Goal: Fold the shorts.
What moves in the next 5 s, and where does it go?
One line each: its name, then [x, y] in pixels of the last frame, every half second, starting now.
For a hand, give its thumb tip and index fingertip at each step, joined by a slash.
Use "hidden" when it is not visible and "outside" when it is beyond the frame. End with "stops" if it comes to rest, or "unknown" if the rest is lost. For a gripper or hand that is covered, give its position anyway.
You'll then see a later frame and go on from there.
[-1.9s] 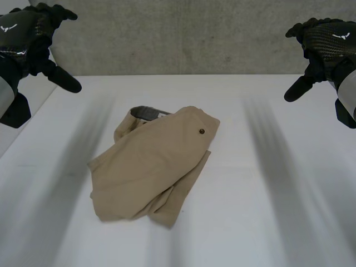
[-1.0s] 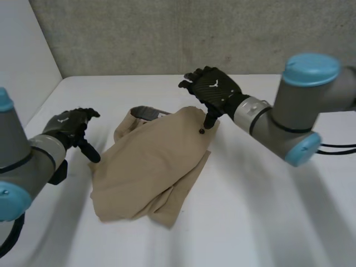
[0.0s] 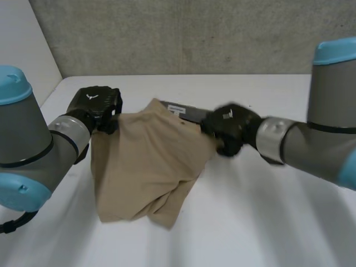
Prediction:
khaki shorts: [150, 160] [162, 164] [181, 172] [200, 180] [203, 63] [194, 110] [188, 146] [189, 146] [192, 162] [196, 179] [193, 61]
left robot hand: [113, 130]/[118, 113] [118, 145]/[126, 130] [121, 154]/[129, 141] [124, 164]/[133, 153] outside [128, 149]/[140, 126] [134, 188]/[144, 165] [128, 196]/[137, 174] [118, 196]/[127, 176] [107, 196]/[117, 179] outside
right robot hand: [221, 152]/[204, 131] [246, 172]/[217, 127] [262, 176]/[232, 140] [277, 181]/[246, 154] outside [245, 146]/[228, 117] [241, 168]/[236, 152] [250, 159]/[245, 146] [270, 188]/[250, 166] [289, 217]/[255, 186] [294, 77]/[280, 55]

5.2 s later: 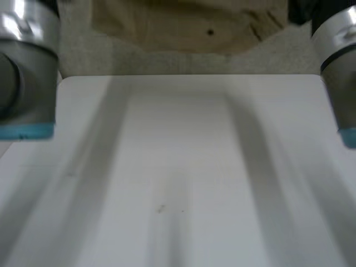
khaki shorts: [192, 14] [181, 140] [200, 182] [204, 176] [205, 175] [204, 175] [203, 175] [200, 173] [197, 168] [196, 151] [196, 134]
left robot hand: outside [111, 184]/[120, 167] [100, 229]/[113, 214] [116, 194]/[135, 168] [126, 168]/[141, 144] [126, 159]/[139, 139] [121, 160]/[134, 141] [124, 170]/[140, 146] [131, 177]/[149, 147] [130, 152]/[146, 126] [130, 127]/[142, 105]
right robot hand: [296, 21]/[290, 3] [255, 170]/[237, 144] [313, 239]/[276, 210] [295, 205]/[266, 178] [292, 200]/[264, 172] [293, 201]/[265, 173] [293, 203]/[264, 174] [292, 197]/[264, 168] [289, 183]/[261, 153] [275, 155]/[255, 127] [261, 127]/[249, 102]

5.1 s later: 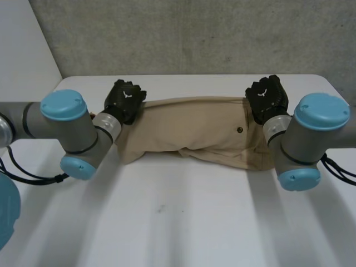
khaki shorts: [196, 130] [199, 149] [198, 150] [198, 150] [196, 152] [188, 143] [178, 66] [172, 21] [182, 101] [186, 138] [186, 146]
left robot hand: [130, 122]/[142, 101] [126, 157]/[144, 128] [135, 171]/[151, 142] [141, 159]/[153, 131] [136, 154]/[148, 128] [116, 139]/[126, 121] outside outside [119, 175]/[132, 141] [114, 177]/[126, 148] [105, 180]/[116, 160]
right robot hand: [259, 122]/[248, 97] [269, 151]/[251, 122] [278, 180]/[253, 146] [288, 172]/[261, 129] [292, 171]/[264, 128] [290, 149]/[265, 114] [286, 69]/[269, 51] [280, 26]/[267, 16] [260, 125]/[242, 98] [261, 173]/[237, 137] [275, 187]/[246, 149]

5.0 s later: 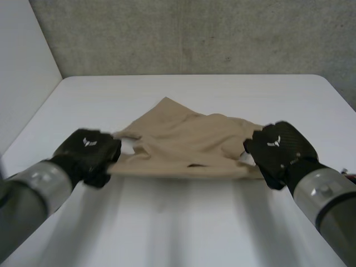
khaki shorts: [186, 146] [187, 188] [190, 186] [187, 186] [186, 186] [188, 99] [192, 90] [196, 142] [200, 176] [204, 178] [204, 165]
left robot hand: [105, 180]/[116, 160] [88, 235]/[106, 211] [109, 186]/[126, 165] [105, 188]/[124, 166] [100, 186]/[119, 163] outside outside [116, 188]/[134, 165] [109, 223]/[134, 198] [119, 186]/[142, 158] [132, 147]/[151, 106]
right robot hand: [275, 187]/[246, 149] [319, 241]/[278, 202] [280, 193]/[257, 162] [266, 200]/[246, 170] [258, 196]/[240, 170] [284, 70]/[271, 56] [280, 76]/[267, 59] [274, 171]/[254, 145] [299, 210]/[269, 182] [300, 194]/[274, 162] [285, 164]/[270, 123]

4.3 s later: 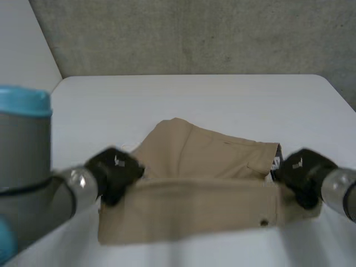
khaki shorts: [205, 184] [204, 170] [204, 157] [204, 157] [215, 159] [208, 160] [207, 162] [206, 162] [204, 163] [201, 165] [201, 165]
left robot hand: [113, 202]/[139, 178] [127, 163]/[147, 127] [140, 123]/[156, 76] [132, 164]/[146, 114] [135, 144]/[148, 90] [174, 133]/[189, 80] [191, 156]/[210, 115] [173, 170]/[189, 141] [160, 174]/[177, 140] [162, 155]/[178, 107] [176, 177]/[187, 132]
right robot hand: [306, 206]/[276, 177] [291, 176]/[272, 138] [276, 145]/[268, 99] [273, 171]/[266, 148] [243, 143]/[225, 111] [236, 136]/[225, 87] [249, 153]/[240, 108] [248, 160]/[235, 117] [235, 174]/[216, 136] [228, 189]/[201, 153] [234, 186]/[210, 145]

